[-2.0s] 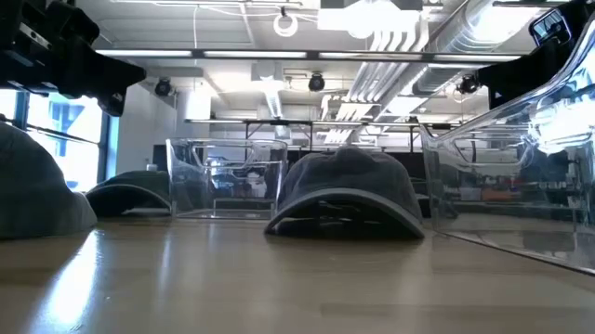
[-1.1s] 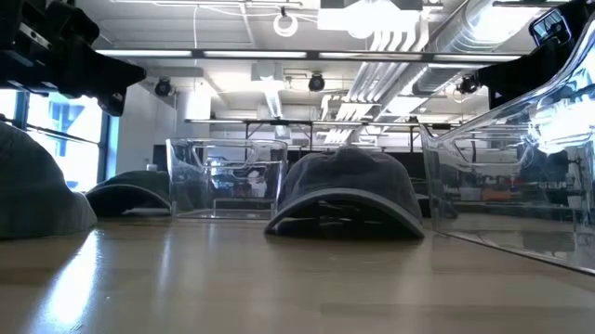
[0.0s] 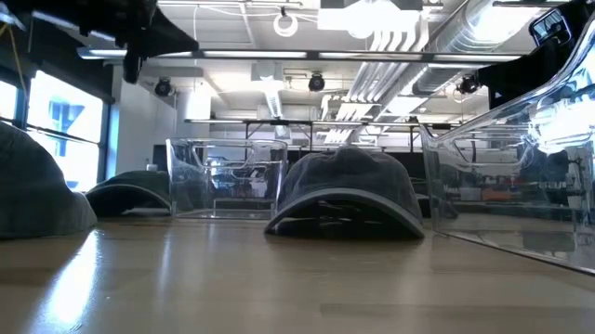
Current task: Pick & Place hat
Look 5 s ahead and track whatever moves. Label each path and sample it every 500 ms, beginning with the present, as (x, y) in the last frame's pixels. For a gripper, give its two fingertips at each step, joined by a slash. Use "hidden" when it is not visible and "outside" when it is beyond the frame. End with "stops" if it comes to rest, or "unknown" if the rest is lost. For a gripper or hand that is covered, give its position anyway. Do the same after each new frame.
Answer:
dark green baseball cap: (138, 193) (138, 193) (138, 193) (138, 194) (138, 194) (138, 195) (137, 194) (135, 192) (134, 191) (161, 149) (207, 81)
robot's left gripper: (201, 47)/(201, 47) (187, 56)/(187, 56) (161, 121)/(172, 117) (141, 156)/(170, 149) (142, 179)/(168, 177) (168, 184)/(169, 183) (172, 151)/(174, 150) (167, 181)/(181, 169) (168, 186)/(174, 178) (162, 138)/(162, 138) (213, 52)/(213, 51)

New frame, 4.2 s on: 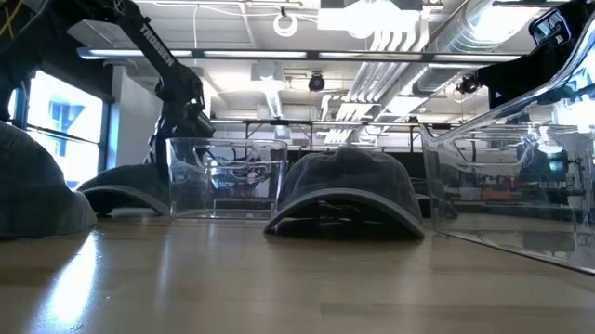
dark green baseball cap: (133, 190) (179, 122) (225, 54) (318, 22) (375, 37) (393, 14) (394, 10) (402, 2) hidden hidden hidden
robot's left gripper: (160, 175)/(162, 173) (182, 107)/(182, 107) (231, 13)/(231, 12) outside outside outside outside outside outside outside outside
robot's right gripper: (473, 89)/(472, 90) (473, 89)/(472, 90) (476, 24)/(475, 25) outside outside outside outside outside outside outside outside

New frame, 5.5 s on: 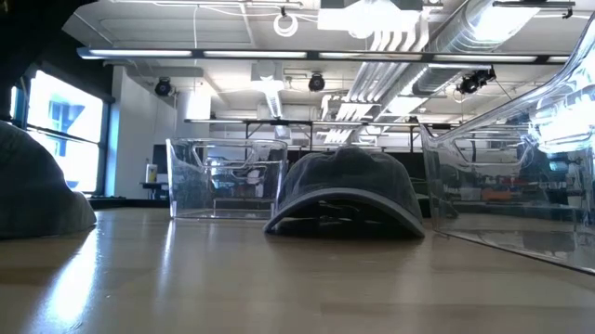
dark green baseball cap: hidden hidden hidden hidden hidden hidden hidden (464, 4) (519, 11) hidden hidden

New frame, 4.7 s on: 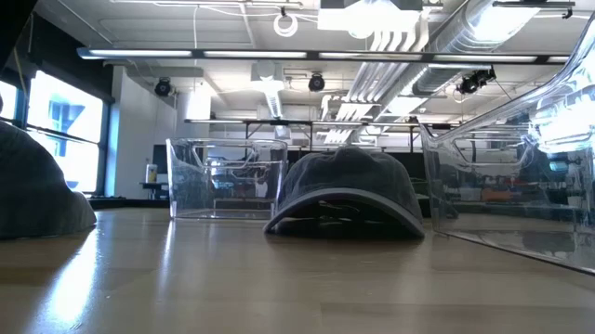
dark green baseball cap: hidden hidden (569, 2) hidden hidden hidden hidden (512, 6) (509, 9) (507, 18) (504, 41)

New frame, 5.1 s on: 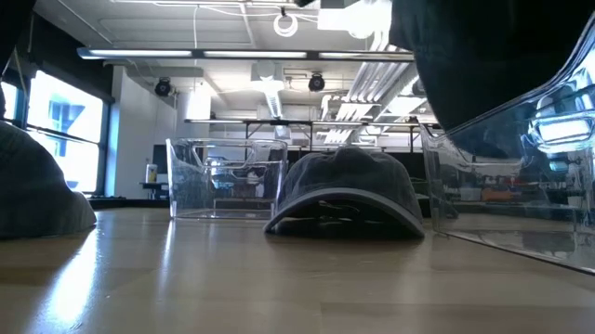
dark green baseball cap: (502, 48) (521, 88) (523, 102) (526, 116) (524, 120) (521, 127) (521, 129) (521, 128) (526, 119) (523, 126) (522, 129)
robot's left gripper: outside outside outside outside outside (461, 20)/outside (437, 17)/outside (452, 81)/(457, 67) (471, 9)/(471, 9) outside outside
robot's right gripper: outside outside outside outside/(537, 23) outside/(593, 6) outside outside outside outside outside/(588, 30) (497, 81)/(495, 94)

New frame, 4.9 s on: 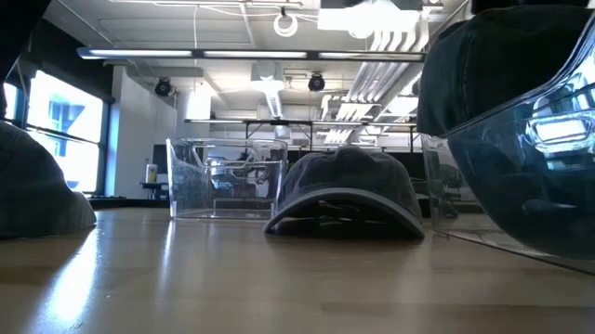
dark green baseball cap: (521, 130) (526, 123) (530, 118) (530, 114) (539, 97) (540, 95) (543, 88) (548, 72) (546, 81) (549, 63) (541, 69)
robot's left gripper: outside outside outside outside outside outside outside (485, 21)/outside outside outside outside
robot's right gripper: (516, 65)/(512, 81) (472, 109)/(469, 121) (480, 2)/(477, 10) (507, 46)/(507, 47) outside outside outside outside outside outside outside

